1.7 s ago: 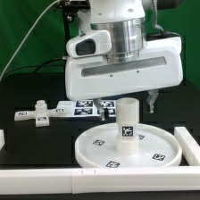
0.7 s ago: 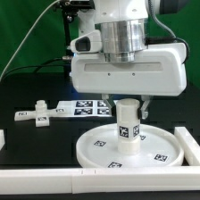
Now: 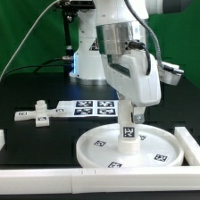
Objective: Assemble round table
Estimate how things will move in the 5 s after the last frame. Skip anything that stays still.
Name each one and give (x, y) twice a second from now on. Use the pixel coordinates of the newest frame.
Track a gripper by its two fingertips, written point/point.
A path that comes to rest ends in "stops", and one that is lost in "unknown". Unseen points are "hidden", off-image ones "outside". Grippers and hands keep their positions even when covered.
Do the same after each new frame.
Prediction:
gripper: (127, 113)/(137, 121) (118, 114)/(147, 118) (110, 117)/(147, 114) (117, 117)/(140, 115) (118, 116)/(138, 117) (129, 113)/(134, 119) (125, 113)/(137, 120) (120, 114)/(148, 119) (115, 116)/(151, 114) (112, 118)/(144, 112) (117, 116)/(139, 114)

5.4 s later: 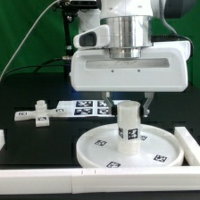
gripper: (118, 115)/(140, 116) (120, 113)/(135, 117) (127, 112)/(130, 117) (125, 110)/(136, 119) (115, 111)/(141, 114) (112, 113)/(146, 113) (117, 116)/(150, 111) (121, 115)/(140, 111) (119, 114)/(142, 113) (119, 113)/(141, 114) (122, 112)/(137, 115)

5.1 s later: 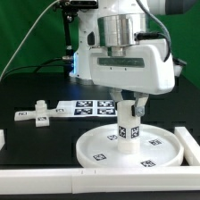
gripper: (122, 111)/(136, 115) (126, 111)/(133, 115) (126, 110)/(134, 116) (118, 89)/(132, 93) (118, 90)/(132, 94) (81, 83)/(103, 83) (74, 86)/(104, 84) (40, 100)/(71, 100) (30, 104)/(60, 103) (18, 107)/(47, 106) (27, 102)/(55, 100)

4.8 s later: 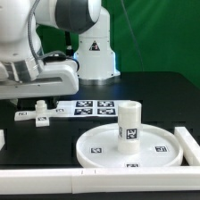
white cross-shaped table base: (41, 113) (41, 113) (41, 113) (41, 113) (41, 113) (40, 115) (41, 117) stops
gripper: (22, 108)/(50, 105) (30, 100)/(58, 97) (25, 103)/(53, 102) (28, 104)/(54, 104) (31, 106)/(52, 105) (40, 106)/(43, 106) (42, 96)/(42, 96) (35, 97)/(47, 97) (24, 107)/(50, 108) (26, 110)/(52, 112) (34, 111)/(43, 111)

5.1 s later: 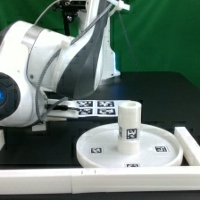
white cross-shaped table base: (39, 117) (39, 104) (31, 95) (31, 98) (27, 102) (16, 119) (16, 126) (25, 134) (28, 141) (29, 145) (31, 147)
gripper: (34, 111)/(43, 111) (34, 95)/(43, 95) (27, 90)/(37, 90) (25, 95)/(37, 95) (20, 104)/(32, 104) (6, 116)/(19, 119) (9, 126)/(23, 128) (22, 137)/(36, 140) (21, 146)/(35, 149) (24, 152)/(37, 155) (12, 149)/(49, 156)

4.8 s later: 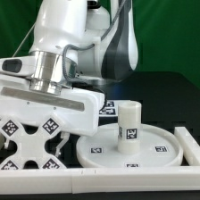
white cross-shaped table base: (31, 146) (32, 149) stops
gripper: (17, 151)/(45, 157) (14, 126)/(49, 133) (16, 110)/(51, 114) (22, 116)/(63, 115) (11, 122)/(53, 121) (4, 130)/(47, 129) (13, 131)/(55, 130) (11, 139)/(52, 137) (12, 146)/(51, 145) (14, 150)/(53, 149) (14, 155)/(51, 154)

